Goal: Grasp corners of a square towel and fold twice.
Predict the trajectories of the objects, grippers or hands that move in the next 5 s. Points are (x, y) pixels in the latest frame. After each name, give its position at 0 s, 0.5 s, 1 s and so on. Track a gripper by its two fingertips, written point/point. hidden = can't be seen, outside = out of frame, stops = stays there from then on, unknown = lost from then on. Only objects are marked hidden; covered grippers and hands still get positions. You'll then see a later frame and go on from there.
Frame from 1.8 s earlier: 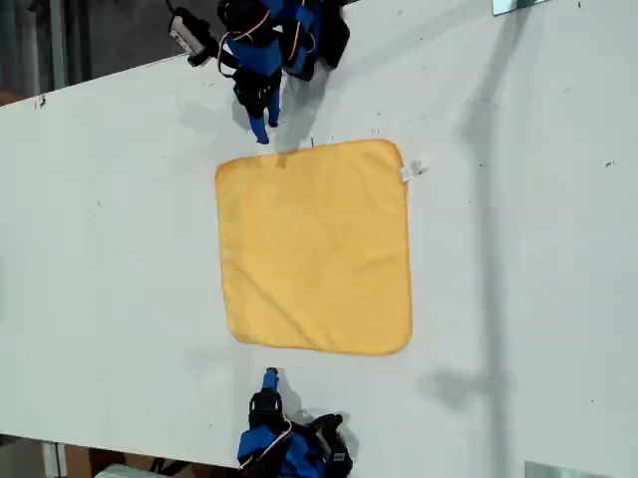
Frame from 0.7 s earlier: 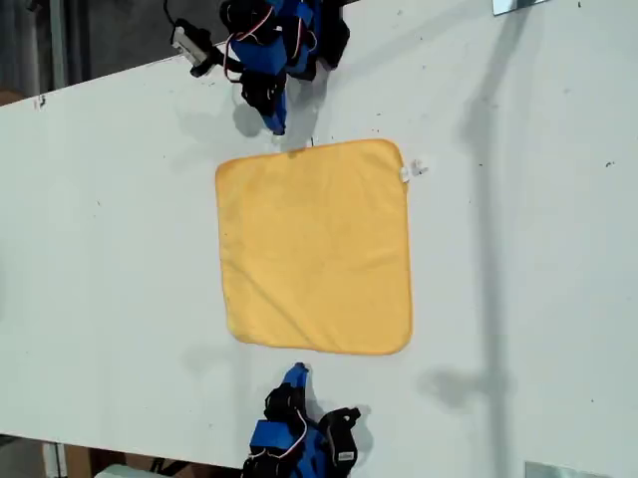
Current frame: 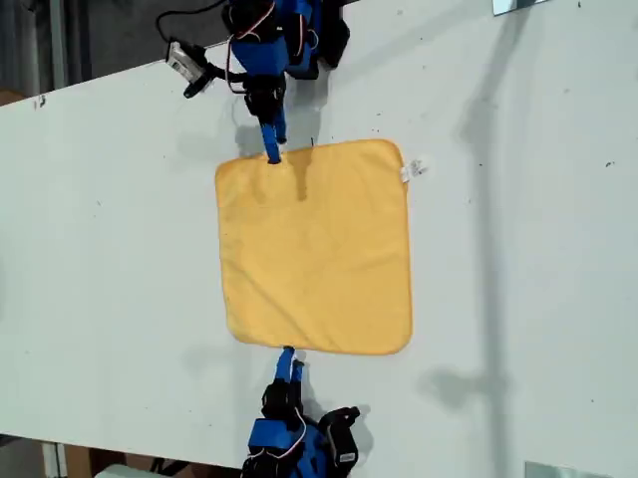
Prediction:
robot's left gripper: (299, 360)/(295, 351) (304, 382)/(303, 371) (302, 366)/(303, 351) (301, 361)/(302, 347) (301, 360)/(302, 345) (301, 360)/(302, 345) (301, 360)/(303, 345) (337, 342)/(343, 325) (376, 349)/(383, 328) (395, 338)/(394, 316) (407, 337)/(404, 315)
robot's right gripper: (281, 138)/(274, 158) (272, 135)/(275, 150) (301, 156)/(315, 176) (328, 114)/(331, 119) (362, 140)/(383, 161) (364, 142)/(385, 163) (368, 148)/(369, 149) stops

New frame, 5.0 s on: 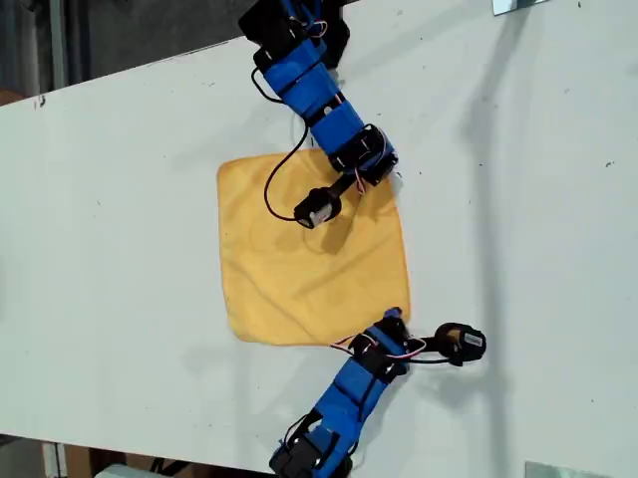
yellow towel: (313, 247) (311, 248) (303, 249) (291, 250) (268, 253) (247, 253) (239, 252) (245, 251) (251, 250) stops
robot's left gripper: (407, 337)/(404, 315) (401, 333)/(400, 333) (370, 329)/(370, 329) (338, 335)/(338, 335) (258, 340)/(258, 340) (202, 353)/(202, 353) (191, 350)/(191, 350) (216, 348)/(216, 348) (244, 345)/(244, 345) (265, 345)/(265, 345) (265, 350)/(269, 329)
robot's right gripper: (372, 148)/(372, 148) (372, 145)/(372, 145) (352, 148)/(352, 148) (316, 169)/(316, 169) (242, 175)/(242, 175) (202, 169)/(202, 169) (196, 163)/(196, 163) (211, 159)/(211, 159) (245, 159)/(245, 159) (259, 152)/(259, 152) (254, 145)/(259, 167)

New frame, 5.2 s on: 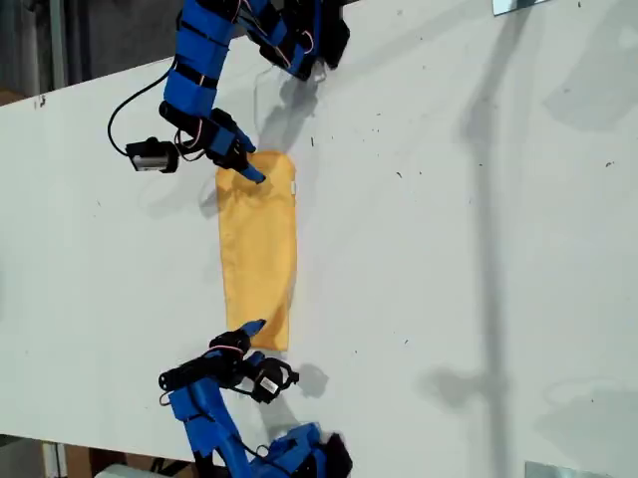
yellow towel: (256, 249) (255, 249) (256, 249) (257, 250) (257, 250) (257, 250) (257, 236) (256, 222) (257, 231) (257, 247) (253, 261)
robot's left gripper: (260, 354)/(264, 333) (259, 370)/(261, 350) (255, 356)/(254, 339) (244, 357)/(241, 341) (260, 358)/(258, 343) (270, 363)/(267, 348) (278, 381)/(270, 370) (268, 382)/(259, 372) stops
robot's right gripper: (250, 145)/(255, 167) (254, 146)/(259, 168) (255, 146)/(260, 168) (254, 150)/(260, 172) (251, 148)/(257, 170) (246, 138)/(251, 162) (252, 144)/(256, 160) (254, 132)/(254, 133) (234, 132)/(234, 132) (213, 195)/(213, 196) (208, 256)/(208, 257)

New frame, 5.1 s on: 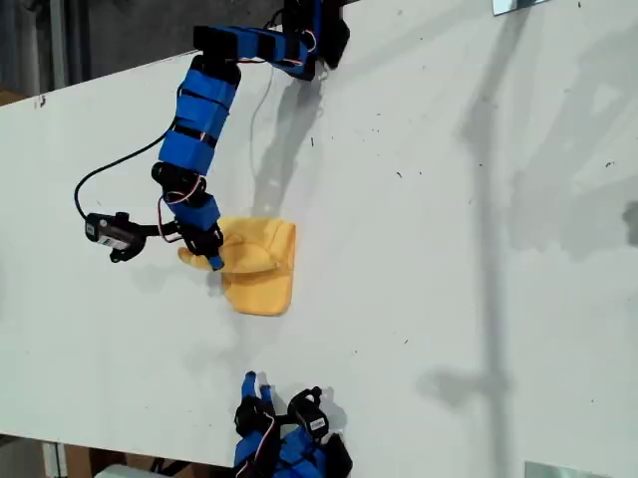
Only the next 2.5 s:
robot's left gripper: (265, 385)/(256, 376) (265, 385)/(257, 377) (265, 385)/(257, 377) (265, 385)/(257, 376) (274, 377)/(268, 368) (280, 374)/(278, 367)
robot's right gripper: (208, 261)/(208, 261) (215, 275)/(217, 279) (213, 273)/(223, 293) (239, 187)/(242, 214) (276, 138)/(271, 161) (272, 116)/(267, 127)

